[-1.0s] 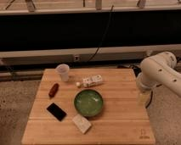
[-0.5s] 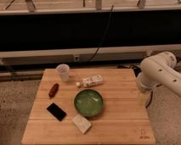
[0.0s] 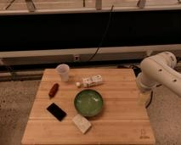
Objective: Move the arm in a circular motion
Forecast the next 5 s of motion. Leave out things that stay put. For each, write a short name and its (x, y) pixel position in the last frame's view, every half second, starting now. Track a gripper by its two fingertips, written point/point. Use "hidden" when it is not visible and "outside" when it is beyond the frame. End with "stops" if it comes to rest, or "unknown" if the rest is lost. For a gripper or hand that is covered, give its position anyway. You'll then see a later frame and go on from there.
robot's right gripper: (139, 105)/(134, 84) (139, 105)/(134, 84) (133, 100)/(128, 81) (128, 96)/(122, 78) (122, 92)/(116, 75) (119, 91)/(112, 74) (116, 93)/(107, 76) (114, 95)/(104, 79) (113, 99)/(103, 82) (114, 101)/(103, 84) (114, 102)/(104, 85)

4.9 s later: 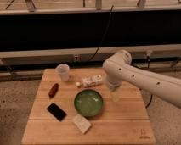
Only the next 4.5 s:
robot's right gripper: (114, 102)/(104, 85) (115, 103)/(105, 86) (117, 103)/(106, 86) (117, 103)/(106, 86) (118, 103)/(107, 86) (119, 103)/(108, 87) (121, 103)/(109, 87) (122, 102)/(109, 87) (122, 102)/(109, 87) (121, 102)/(107, 88)

